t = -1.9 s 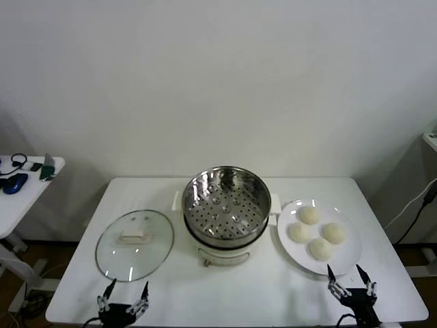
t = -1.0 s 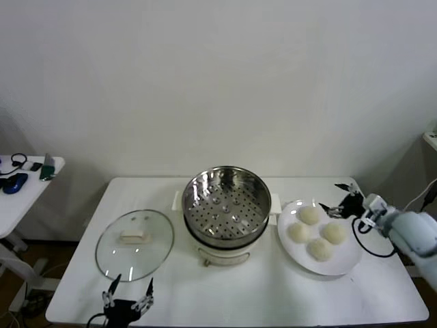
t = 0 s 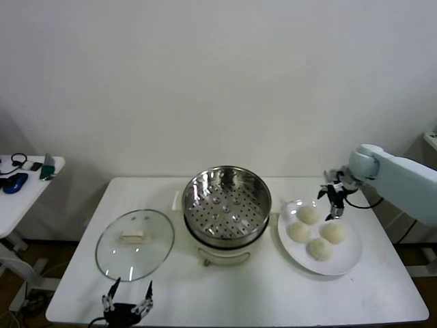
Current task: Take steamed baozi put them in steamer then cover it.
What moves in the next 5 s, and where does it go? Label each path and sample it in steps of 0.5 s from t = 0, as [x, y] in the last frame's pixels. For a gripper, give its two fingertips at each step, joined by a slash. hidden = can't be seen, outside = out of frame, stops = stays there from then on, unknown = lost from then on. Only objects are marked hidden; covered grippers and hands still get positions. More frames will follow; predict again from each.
white baozi: [309, 215] [307, 215] [305, 213] [294, 169] [244, 172] [233, 183] [226, 189] stops
robot's right gripper: [316, 200]/[322, 222] [310, 205]/[314, 224] [306, 200]/[309, 215] [276, 150]/[286, 165] [234, 171]/[252, 181] [222, 184]/[238, 191] [217, 179]/[239, 189] [272, 154]/[287, 175] [307, 201]/[315, 226] [302, 219]/[307, 242] [297, 224]/[301, 244]

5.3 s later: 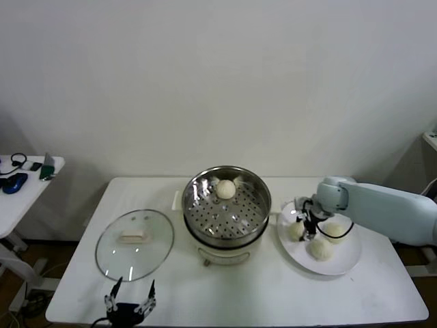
white baozi: [298, 232] [290, 187] [254, 196] [218, 205] [211, 207] stops
white baozi: [320, 249] [320, 249] [320, 249] [320, 249] [320, 249] [320, 249] [320, 249] [320, 249] [320, 248] [307, 240] [272, 221]
robot's left gripper: [122, 277]/[152, 279] [127, 273]/[157, 276] stops
robot's right gripper: [297, 220]/[299, 238] [279, 167]/[283, 186] [228, 168]/[232, 189] [212, 196]/[215, 216] [208, 194]/[210, 219] [243, 177]/[247, 203] [316, 202]/[325, 228] [326, 230]/[334, 256] [319, 236]/[326, 261] [316, 230]/[322, 251] [274, 167]/[288, 187]

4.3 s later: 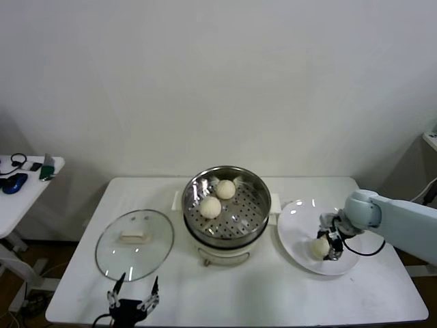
white baozi: [320, 248] [286, 229] [252, 209] [235, 211] [229, 227] stops
white baozi: hidden hidden [334, 233] [334, 233] [334, 233] [334, 233] [334, 233] [334, 233] [334, 233] [330, 221] [297, 184]
robot's right gripper: [318, 238]/[323, 260] [299, 192]/[309, 212] [235, 182]/[256, 199] [223, 219]/[246, 228] [216, 218]/[242, 227] [244, 173]/[266, 192] [316, 177]/[329, 202] [336, 208]/[346, 231] [332, 220]/[340, 243] [330, 218]/[336, 237] [296, 162]/[302, 182]

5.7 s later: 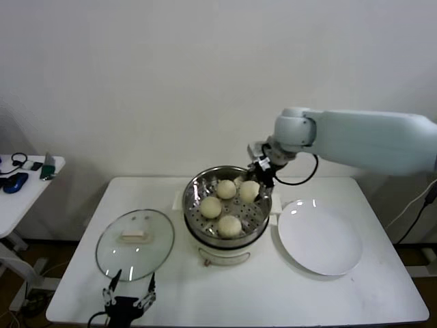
white baozi: [250, 192] [249, 206] stops
glass lid with white handle: [135, 245] [135, 245] [135, 245] [135, 245] [135, 245] [135, 245] [135, 245] [135, 245] [135, 245] [135, 245] [131, 233]
robot's left gripper: [121, 270]/[152, 272] [120, 270]/[152, 272] [121, 269]/[153, 271] [117, 263]/[149, 266] [117, 243]/[149, 246] [109, 228]/[141, 233] [98, 222]/[126, 233] [119, 233]/[130, 248] [126, 227]/[132, 241] [128, 219]/[132, 233] [129, 224]/[130, 230]
robot's right gripper: [248, 184]/[256, 205] [246, 196]/[253, 217] [241, 177]/[247, 200] [248, 119]/[236, 140] [321, 123]/[298, 135] [356, 193]/[331, 198] [363, 243]/[336, 245] [366, 251]/[339, 251] [365, 255]/[337, 255] [365, 256]/[337, 256] [362, 254]/[334, 254]

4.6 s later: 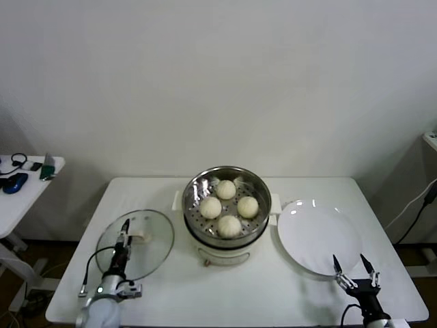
glass lid with white handle: [135, 245] [129, 230] [124, 215] [119, 200] [171, 197] [213, 195] [227, 200] stops
robot's left gripper: [128, 220]/[131, 232] [129, 226]/[130, 229] [118, 218]/[119, 219] [105, 179]/[106, 181] [159, 170]/[160, 172] [206, 171]/[207, 173] [221, 175]/[222, 177] [221, 179]/[221, 180] [220, 180]/[220, 182] [222, 176]/[223, 183] [212, 176]/[220, 196]
robot's right gripper: [365, 256]/[337, 255] [362, 254]/[334, 254] [365, 251]/[337, 251] [361, 250]/[333, 251] [361, 250]/[333, 250] [365, 251]/[336, 251] [366, 252]/[338, 252] [367, 251]/[338, 251] [367, 251]/[338, 251] [366, 249]/[337, 249] [362, 246]/[334, 245]

